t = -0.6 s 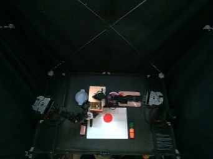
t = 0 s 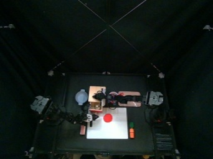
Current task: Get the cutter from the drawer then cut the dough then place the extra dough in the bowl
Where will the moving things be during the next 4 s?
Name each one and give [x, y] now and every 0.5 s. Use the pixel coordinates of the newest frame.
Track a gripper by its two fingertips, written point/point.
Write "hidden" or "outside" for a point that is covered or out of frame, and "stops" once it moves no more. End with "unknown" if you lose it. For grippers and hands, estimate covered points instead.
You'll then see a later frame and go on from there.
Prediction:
robot's left gripper: [95, 115]/[99, 115] [93, 117]/[96, 118] [93, 111]/[94, 116] [92, 108]/[91, 115] [89, 104]/[89, 111] stops
robot's right gripper: [93, 98]/[93, 97] [93, 97]/[93, 97] [94, 100]/[94, 100] [96, 107]/[97, 101] [97, 109]/[98, 103] [96, 110]/[96, 104] [96, 108]/[96, 105] [95, 106]/[96, 105] [100, 105]/[100, 103]

